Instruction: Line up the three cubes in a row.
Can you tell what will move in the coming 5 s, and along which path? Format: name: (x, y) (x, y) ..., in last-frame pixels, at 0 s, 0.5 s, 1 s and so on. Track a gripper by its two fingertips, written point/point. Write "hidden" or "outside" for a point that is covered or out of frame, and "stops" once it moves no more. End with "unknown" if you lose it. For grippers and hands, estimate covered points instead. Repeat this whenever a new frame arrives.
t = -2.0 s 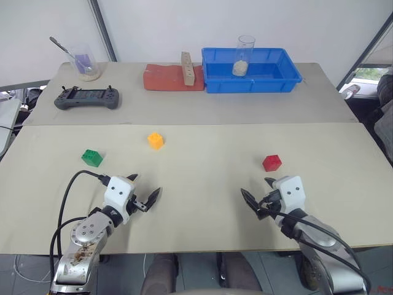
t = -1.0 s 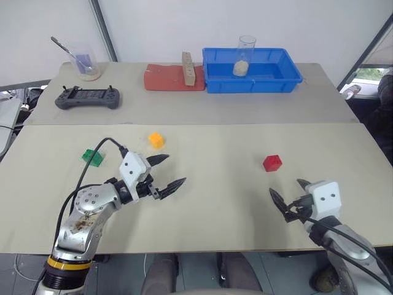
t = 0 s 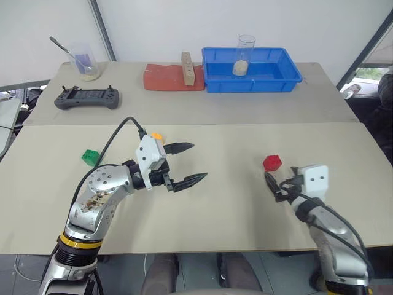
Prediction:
red cube: (272, 163) (272, 163) (268, 162) (244, 163) (226, 167) (212, 173) (212, 177) stops
left gripper: (195, 144)/(208, 173) (190, 150)/(203, 178) (187, 153)/(201, 180) (178, 161)/(192, 187) (169, 169)/(184, 195) (161, 176)/(177, 202) (160, 178)/(177, 203) (105, 181)/(133, 192) (74, 167)/(105, 166) (74, 163)/(103, 162) (75, 159)/(101, 158)
right gripper: (265, 171)/(291, 167) (257, 163)/(283, 161) (260, 162)/(277, 161) (237, 166)/(251, 161) (221, 173)/(230, 162) (209, 180)/(214, 165) (208, 192)/(208, 167) (211, 174)/(217, 146) (200, 170)/(208, 141) stops

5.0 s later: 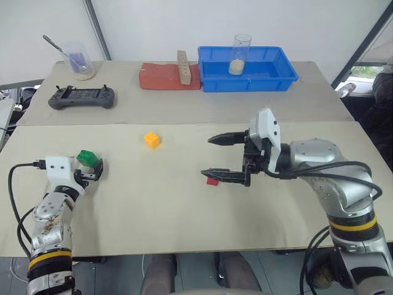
green cube: (87, 159) (87, 159) (90, 151) (138, 165) (187, 178) (191, 175) stops
left gripper: (75, 159)/(101, 158) (77, 157)/(102, 158) (80, 151)/(99, 150) (134, 161)/(146, 168) (188, 172)/(192, 186) (192, 168)/(195, 181) (190, 167)/(193, 180) (190, 168)/(192, 182) (191, 165)/(189, 191) (168, 135)/(177, 159) (136, 139)/(155, 152)
right gripper: (201, 171)/(208, 141) (190, 161)/(196, 125) (193, 162)/(201, 128) (206, 168)/(216, 136) (219, 173)/(230, 144) (220, 174)/(232, 144) (220, 174)/(232, 144) (220, 174)/(232, 144) (221, 172)/(232, 144) (214, 167)/(227, 138) (202, 165)/(214, 134)

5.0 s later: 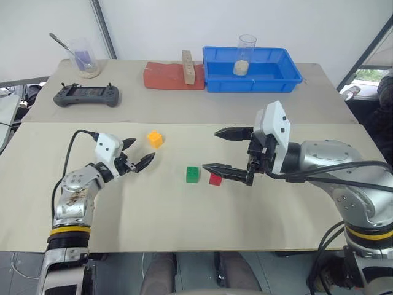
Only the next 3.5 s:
yellow cube: (152, 141) (152, 141) (154, 146) (161, 160) (168, 173) stops
left gripper: (136, 139)/(155, 152) (144, 133)/(162, 144) (153, 138)/(166, 148) (164, 151)/(171, 163) (174, 165)/(176, 179) (169, 164)/(171, 182) (163, 161)/(164, 183) (154, 154)/(155, 179)
right gripper: (202, 165)/(214, 134) (208, 164)/(221, 135) (211, 164)/(225, 135) (212, 167)/(224, 137) (212, 170)/(223, 140) (215, 172)/(226, 142) (216, 175)/(227, 145) (223, 175)/(235, 146)

